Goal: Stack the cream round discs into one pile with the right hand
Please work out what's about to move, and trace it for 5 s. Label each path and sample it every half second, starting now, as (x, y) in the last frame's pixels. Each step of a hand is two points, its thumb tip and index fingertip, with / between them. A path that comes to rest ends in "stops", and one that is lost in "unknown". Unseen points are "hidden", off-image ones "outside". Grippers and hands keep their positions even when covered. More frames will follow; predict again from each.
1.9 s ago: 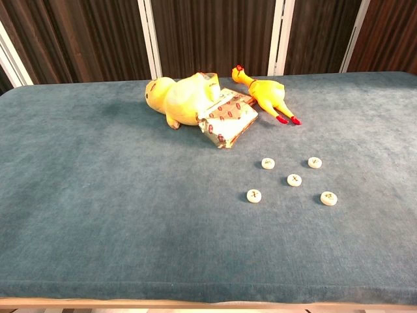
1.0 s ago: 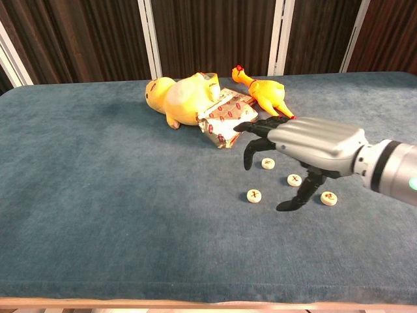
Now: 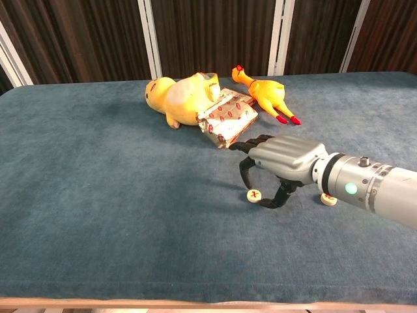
cream round disc with red mark: (254, 196) (251, 194) (282, 181) (297, 175) stops
cream round disc with red mark: (328, 198) (328, 198) (328, 198) (328, 198) (328, 198) (328, 198) (328, 198) (329, 199) (329, 200) (316, 177) (302, 169)
right robot hand: (258, 202)/(250, 188) (255, 200)/(248, 188) (286, 187)/(278, 176) (303, 182)/(292, 170) (308, 179)/(290, 162) (328, 186)/(305, 166) (343, 203)/(324, 188) (340, 203)/(325, 192) (336, 205)/(324, 195) (322, 183)/(311, 172) (308, 175)/(298, 164)

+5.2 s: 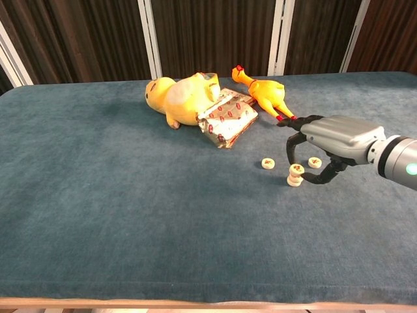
cream round disc with red mark: (268, 163) (268, 163) (268, 163) (268, 163) (268, 163) (268, 163) (268, 164) (265, 159) (291, 161) (300, 165) (298, 168)
right robot hand: (302, 175)/(293, 164) (303, 177)/(289, 163) (291, 152)/(278, 134) (274, 151)/(264, 130) (270, 171)/(260, 151) (269, 169)/(263, 156) (270, 169)/(265, 158) (267, 166)/(262, 155) (293, 167)/(286, 156) (303, 171)/(295, 161) (305, 169)/(293, 157)

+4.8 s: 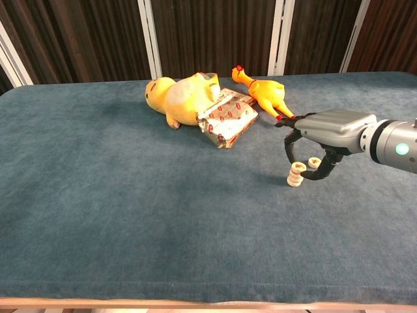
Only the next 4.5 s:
cream round disc with red mark: (315, 162) (315, 162) (315, 162) (315, 163) (316, 164) (309, 152) (300, 151) (298, 162) stops
right robot hand: (302, 173)/(293, 163) (309, 161)/(294, 147) (323, 166)/(308, 152) (324, 169)/(312, 156) (318, 170)/(311, 159) (309, 159)/(303, 147) (300, 158)/(294, 147) (299, 169)/(293, 158) (301, 166)/(286, 151) (387, 160)/(350, 88)

